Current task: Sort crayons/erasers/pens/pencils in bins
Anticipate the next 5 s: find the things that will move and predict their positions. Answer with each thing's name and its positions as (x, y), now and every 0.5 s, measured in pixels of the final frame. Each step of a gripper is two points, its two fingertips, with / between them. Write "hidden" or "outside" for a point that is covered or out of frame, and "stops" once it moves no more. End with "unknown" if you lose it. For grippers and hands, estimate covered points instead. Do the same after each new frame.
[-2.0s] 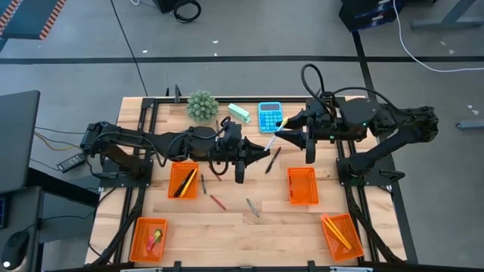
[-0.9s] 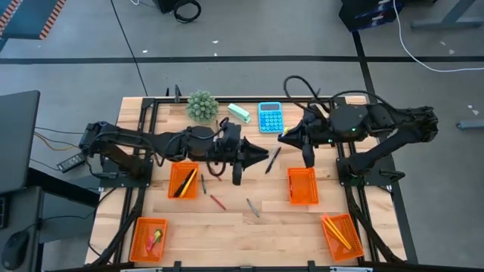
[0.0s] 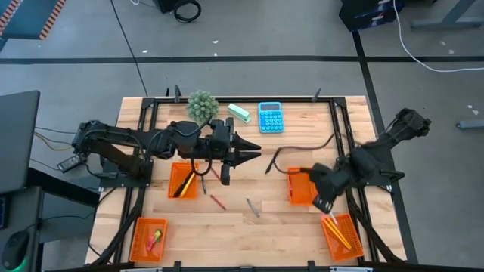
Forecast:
white pencil: (327, 207) (338, 220) (344, 228) stops
robot's right gripper: (321, 199)/(322, 198) (334, 217)/(335, 216) (339, 219)/(340, 217) (336, 217)/(337, 215) (335, 218)/(336, 216) (332, 217)/(335, 214) (332, 217)/(334, 215) (329, 215)/(331, 212) (328, 214)/(330, 212) (328, 219)/(330, 217) (323, 215)/(328, 210)

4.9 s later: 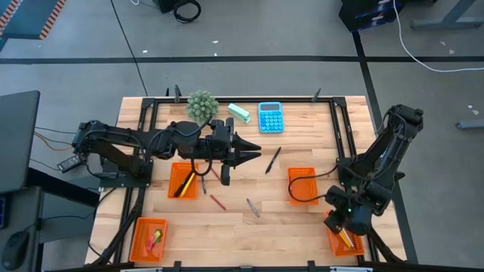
black pen: (273, 160) (273, 160) (273, 160) hidden hidden hidden hidden hidden (237, 151) (214, 137) (200, 120)
robot's left gripper: (261, 148)/(261, 154) (261, 147)/(261, 152) (253, 144)/(254, 148) (209, 129)/(210, 134) (198, 133)/(199, 137) (198, 131)/(199, 135) (198, 131)/(199, 135) (198, 131)/(199, 134) (190, 133)/(191, 136) (181, 127)/(181, 129) (182, 111)/(185, 115)
robot's right gripper: (328, 221)/(333, 215) (295, 188)/(300, 185) (267, 163)/(271, 156) (262, 162)/(260, 154) (269, 170)/(264, 163) (275, 169)/(270, 163) (270, 167)/(269, 165) (262, 164)/(260, 162) (233, 154)/(233, 152) (207, 133)/(207, 131) (195, 110)/(195, 108)

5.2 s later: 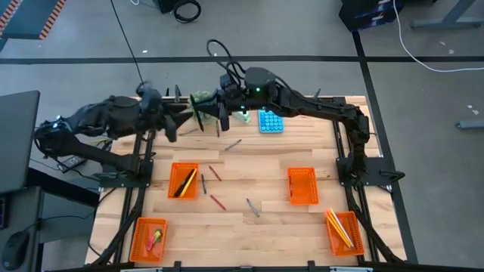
black pen: (197, 113) (196, 110) (196, 110) (191, 115) (182, 124) (177, 161) hidden hidden (186, 181) stops
robot's left gripper: (187, 107)/(193, 114) (206, 113)/(213, 120) (198, 106)/(202, 111) (200, 110)/(201, 111) (187, 126)/(188, 127) (186, 154)/(188, 155) (190, 172)/(192, 173) (186, 180)/(187, 181) (184, 180)/(186, 181) (183, 179)/(188, 183) (184, 147)/(188, 152)
robot's right gripper: (194, 106)/(194, 104) (193, 102)/(193, 100) (193, 103)/(194, 101) (194, 105)/(194, 103) (200, 112)/(202, 107) (204, 114)/(207, 108) (228, 135)/(229, 129) (244, 126)/(244, 118) (245, 123)/(246, 114) (241, 113)/(245, 104) (220, 125)/(222, 115)

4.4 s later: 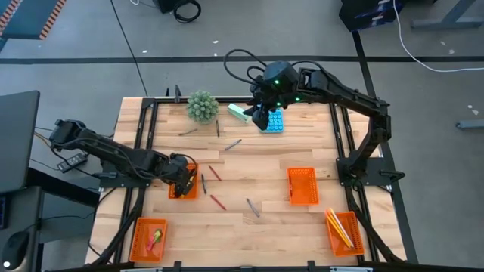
purple-gray crayon: (233, 144) (233, 144) (233, 144) hidden (233, 144) (233, 144) hidden hidden hidden hidden (261, 141)
robot's left gripper: (183, 180)/(187, 184) (186, 157)/(190, 162) (159, 119)/(161, 124) (152, 113)/(154, 118) (161, 110)/(164, 114) (166, 112)/(169, 116) stops
robot's right gripper: (244, 114)/(247, 106) (221, 122)/(223, 112) (218, 132)/(220, 124) (235, 151)/(233, 143) (235, 147)/(233, 140) (235, 146)/(233, 141) (237, 151)/(236, 146) (238, 149)/(237, 148) (238, 148)/(238, 147) (248, 153)/(248, 153) (257, 136)/(257, 135)

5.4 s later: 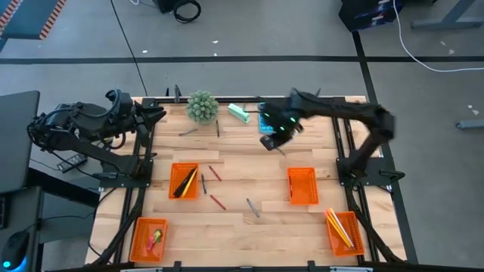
purple-gray crayon: (278, 149) (296, 181) (300, 185) (298, 188) (295, 191) stops
robot's right gripper: (274, 148)/(276, 148) (295, 179)/(296, 179) (301, 183)/(303, 183) (301, 185)/(303, 185) (294, 191)/(297, 190) (291, 190)/(294, 189) (283, 187)/(289, 185) (257, 170)/(262, 167) (243, 192)/(247, 190) (248, 195)/(254, 191) (249, 201)/(255, 197)

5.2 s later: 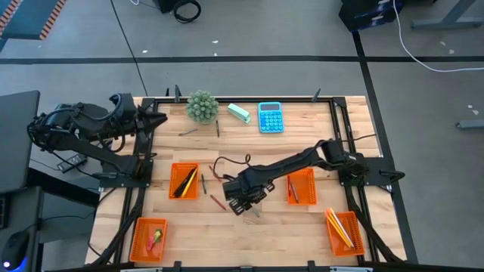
gray crayon: (253, 208) (253, 208) (254, 208) (256, 208) (259, 206) (271, 194) (290, 185) (302, 190) stops
robot's left gripper: (168, 116)/(169, 119) (171, 117)/(172, 119) (182, 121)/(184, 123) (189, 124)/(190, 127) (189, 124)/(190, 127) (189, 125)/(190, 127) (188, 126)/(189, 129) (188, 127)/(189, 129) (189, 130)/(189, 133) stops
robot's right gripper: (249, 207)/(255, 202) (248, 205)/(253, 201) (251, 206)/(256, 203) (253, 205)/(256, 202) (257, 202)/(258, 201) (265, 188)/(267, 187) (288, 179)/(290, 179) (297, 183)/(299, 183) stops

